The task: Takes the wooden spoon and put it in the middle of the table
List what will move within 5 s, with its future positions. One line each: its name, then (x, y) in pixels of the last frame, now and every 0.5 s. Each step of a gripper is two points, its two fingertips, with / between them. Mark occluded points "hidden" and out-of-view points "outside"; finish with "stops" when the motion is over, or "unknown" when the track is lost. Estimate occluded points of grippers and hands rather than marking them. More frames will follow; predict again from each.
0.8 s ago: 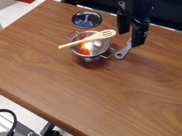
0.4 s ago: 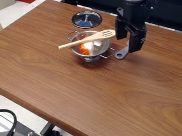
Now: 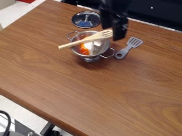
slotted wooden spoon: (89, 39) (89, 39) (89, 39) (89, 39) (89, 39) (89, 39) (92, 42) (98, 33) (104, 24) (111, 32) (119, 52)
black robot gripper: (107, 28)/(119, 39) (80, 25)/(90, 37) (56, 29)/(64, 41) (56, 41)/(64, 54) (58, 47)/(67, 60) (63, 52)/(68, 58) (65, 55)/(67, 60) (72, 51)/(76, 54) (79, 46)/(84, 49) (87, 56)/(92, 60) (95, 77)/(101, 80)

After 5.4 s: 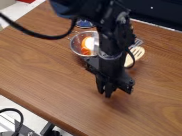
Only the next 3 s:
slotted wooden spoon: (125, 68) (126, 72) (126, 77) (127, 79) stops
black robot gripper: (102, 93)/(108, 97) (102, 95)/(108, 99) (100, 93)/(112, 102) (100, 82)/(120, 95) (105, 64)/(127, 76) (91, 50)/(112, 63) (63, 41)/(79, 51)

